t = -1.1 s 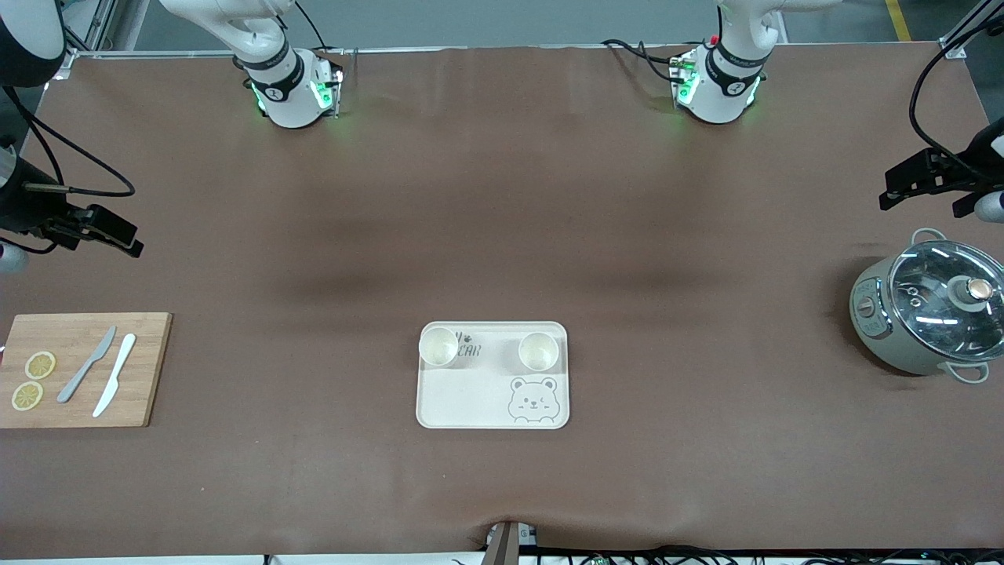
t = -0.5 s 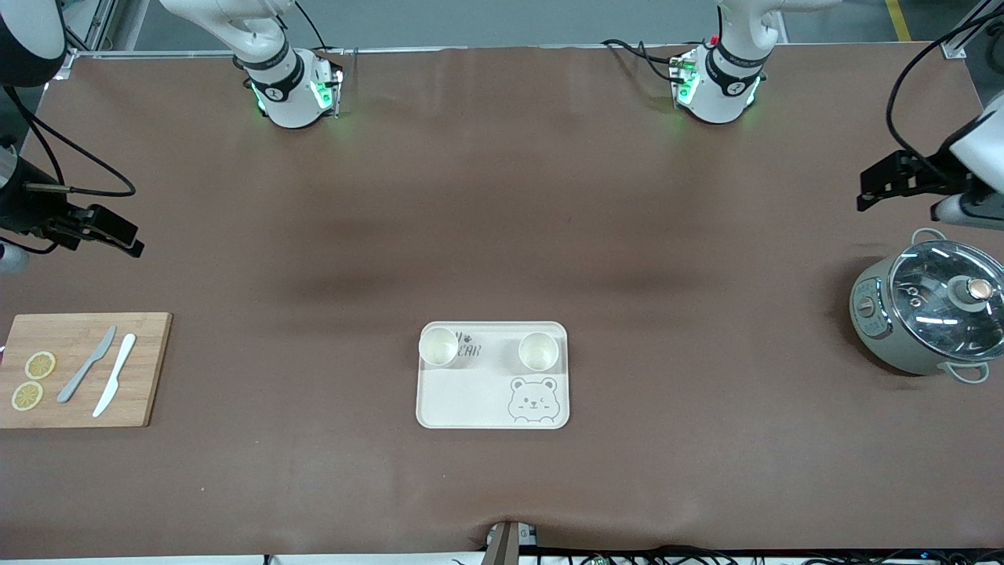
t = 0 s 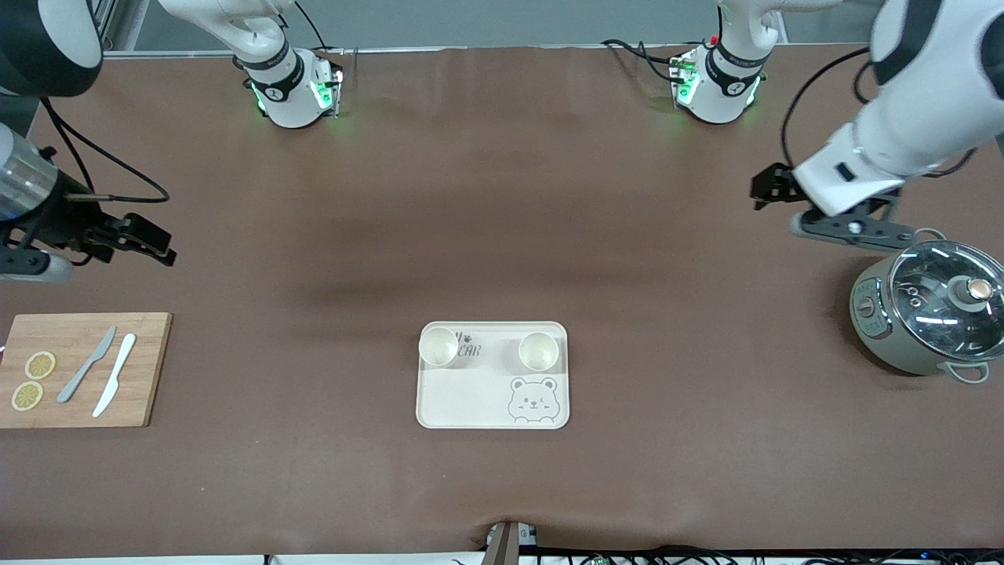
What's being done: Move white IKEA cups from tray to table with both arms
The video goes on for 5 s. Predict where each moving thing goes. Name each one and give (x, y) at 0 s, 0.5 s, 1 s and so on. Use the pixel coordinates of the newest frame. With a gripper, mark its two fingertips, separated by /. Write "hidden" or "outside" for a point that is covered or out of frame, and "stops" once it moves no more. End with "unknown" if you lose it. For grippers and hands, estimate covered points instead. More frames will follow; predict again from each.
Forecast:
white cup: (439, 347) (439, 347) (439, 347) (439, 347) (439, 347) (439, 347) (439, 347) (439, 347) (439, 347) (426, 363) (361, 386)
white cup: (538, 350) (538, 350) (538, 350) (538, 350) (538, 350) (538, 350) (538, 350) (594, 347) (698, 289) (712, 257) (706, 259)
robot's left gripper: (756, 205)/(816, 216) (666, 240)/(722, 253) (566, 307)/(617, 317) (541, 345)/(587, 355) (543, 357)/(587, 366) (543, 363)/(580, 368) (557, 367)/(562, 367) (604, 352)/(607, 352) (723, 293)/(726, 293) (730, 260)/(733, 261) (723, 263)/(725, 263)
robot's right gripper: (117, 259)/(174, 262) (200, 303)/(252, 302) (269, 326)/(317, 331) (330, 332)/(375, 340) (371, 338)/(413, 346) (385, 342)/(426, 349) (395, 339)/(436, 346) (406, 340)/(433, 344) (423, 344)/(424, 344) (414, 359)/(415, 359) (344, 383)/(345, 383)

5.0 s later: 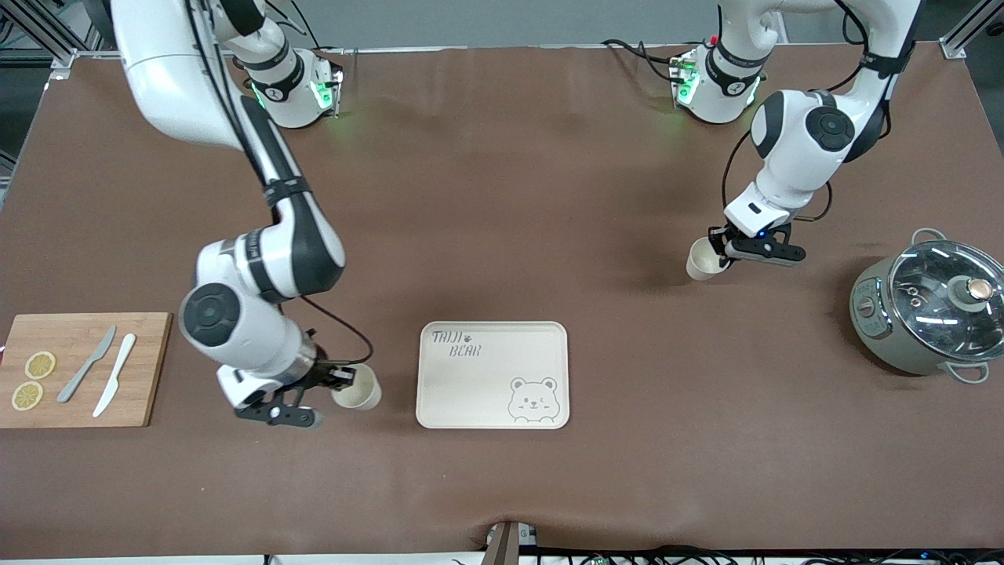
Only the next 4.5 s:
white cup: (356, 388) (277, 397) (226, 393) (205, 383) (222, 375) stops
robot's left gripper: (722, 264)/(725, 264) (716, 277)/(719, 278) (710, 270)/(740, 275) (758, 241)/(808, 249) (784, 255)/(841, 265) (815, 178)/(883, 192) (820, 177)/(887, 190) (835, 193)/(904, 205) (847, 197)/(918, 208) (854, 203)/(927, 215)
robot's right gripper: (338, 385)/(339, 385) (255, 399)/(256, 399) (195, 398)/(196, 398) (182, 388)/(183, 387) (204, 380)/(205, 380) (198, 381)/(218, 376) (166, 393)/(211, 381) (115, 366)/(168, 363) (77, 304)/(135, 305) (41, 257)/(102, 261)

